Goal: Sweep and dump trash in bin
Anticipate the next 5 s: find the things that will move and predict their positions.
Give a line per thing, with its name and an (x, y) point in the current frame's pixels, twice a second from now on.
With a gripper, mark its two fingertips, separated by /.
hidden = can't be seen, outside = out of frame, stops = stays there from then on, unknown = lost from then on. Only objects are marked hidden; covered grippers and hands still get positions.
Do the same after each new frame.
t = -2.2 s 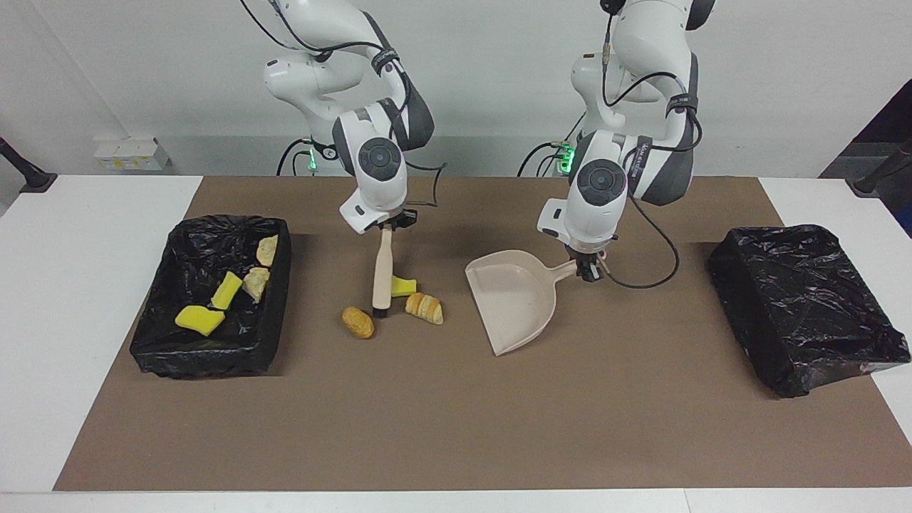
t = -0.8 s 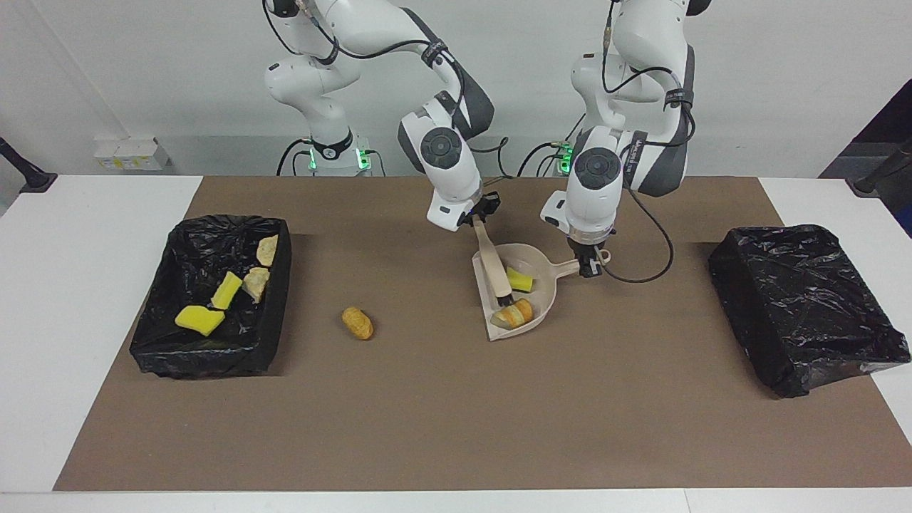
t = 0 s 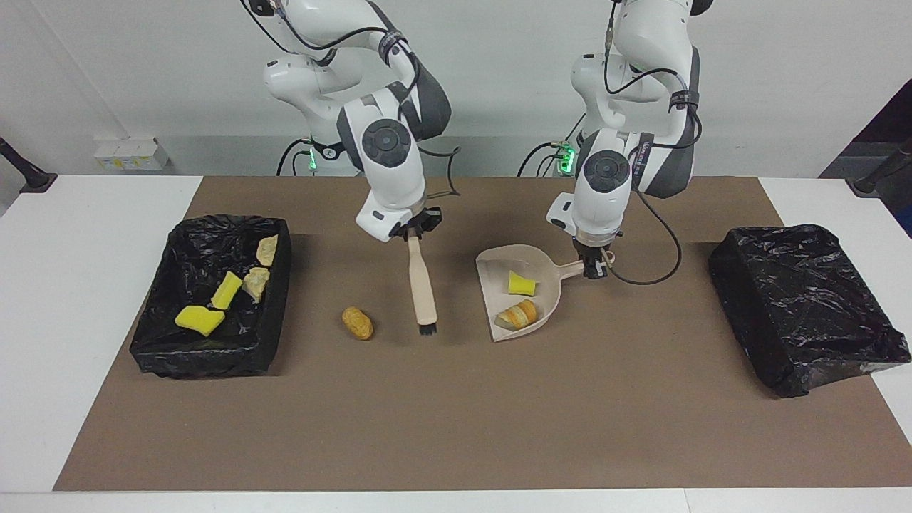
beige hand brush: (422, 285) (341, 302) (365, 297) (419, 290) (472, 270) (504, 250) (494, 237) (467, 238) (476, 230) (502, 215) (506, 214)
beige dustpan: (524, 288) (526, 289) (526, 289) (526, 289) (524, 289) (525, 289) (532, 287) (559, 289) (605, 291) (648, 288) (695, 275)
golden oval bread roll: (358, 322) (359, 323) (385, 318) (439, 305) (493, 291) (523, 285) (524, 285) (550, 287) (595, 288) (637, 285) (684, 273)
striped bread piece: (517, 315) (520, 316) (520, 316) (521, 316) (523, 315) (524, 315) (529, 315) (557, 320) (607, 325) (654, 322) (706, 311)
yellow sponge piece: (522, 284) (523, 285) (523, 285) (524, 285) (527, 284) (538, 278) (544, 280) (570, 281) (617, 282) (660, 278) (705, 266)
robot's left gripper: (583, 264)/(588, 275) (585, 265)/(590, 276) (585, 265)/(590, 276) (584, 264)/(589, 275) (583, 262)/(589, 272) (581, 263)/(586, 273) (588, 266)/(593, 277) (614, 269)/(620, 281) (673, 270)/(680, 283) (715, 264)/(723, 277) (749, 250)/(758, 264)
robot's right gripper: (405, 239)/(417, 237) (335, 254)/(346, 254) (345, 252)/(356, 251) (407, 249)/(417, 247) (461, 228)/(471, 226) (491, 211)/(501, 208) (481, 188)/(492, 185) (449, 195)/(460, 193) (468, 186)/(479, 184) (497, 176)/(507, 175) (496, 182)/(505, 181)

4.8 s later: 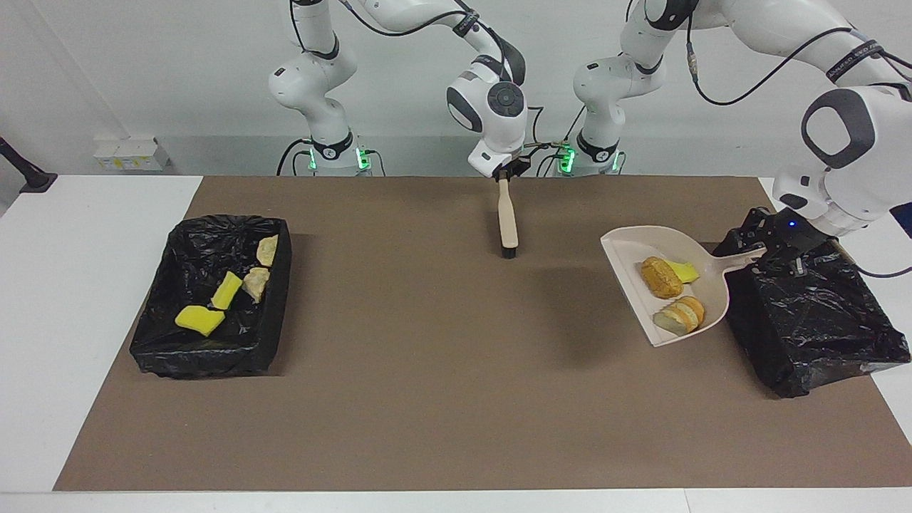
beige dustpan: (671, 279) (741, 268) (786, 262) (828, 270) (862, 266) (871, 257) (878, 247) (873, 242) (850, 252) (783, 288) (692, 317)
golden oval bread roll: (661, 276) (729, 265) (775, 261) (814, 269) (832, 269) (802, 277) (781, 282) (782, 282) (782, 282) hidden (782, 282)
striped bread piece: (680, 315) (758, 302) (803, 295) (842, 299) (862, 298) (833, 300) (814, 304) (817, 308) (817, 308) hidden (817, 308)
yellow sponge piece: (683, 271) (748, 257) (794, 254) (836, 259) (864, 257) (842, 261) (825, 265) (824, 268) (824, 269) hidden (824, 269)
robot's left gripper: (736, 257)/(744, 271) (797, 235)/(808, 248) (847, 233)/(859, 245) (900, 234)/(911, 246) outside outside outside outside outside (836, 214)/(854, 223) (715, 238)/(731, 244)
robot's right gripper: (497, 180)/(507, 179) (492, 182)/(505, 182) (483, 187)/(518, 184) (447, 191)/(488, 190) (379, 218)/(424, 217) (326, 225)/(372, 226) (266, 201)/(316, 207) (222, 188)/(274, 195) (191, 193)/(242, 201) stops

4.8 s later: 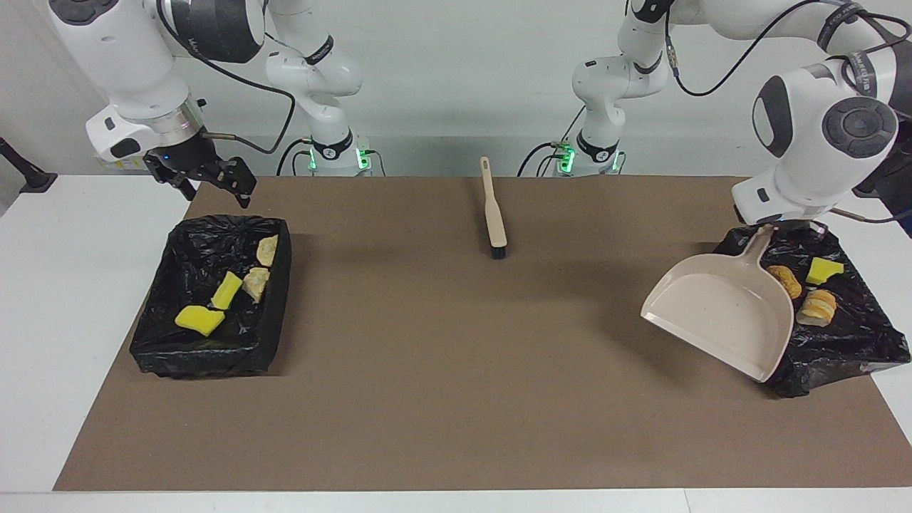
beige dustpan: (725, 309) (624, 330) (539, 339) (507, 333) stops
robot's left gripper: (755, 232)/(772, 238) (629, 259)/(644, 263) (519, 276)/(532, 278) (493, 272)/(510, 273) (521, 262)/(561, 262) (603, 244)/(647, 249) (662, 211)/(708, 219) (672, 196)/(719, 204) stops

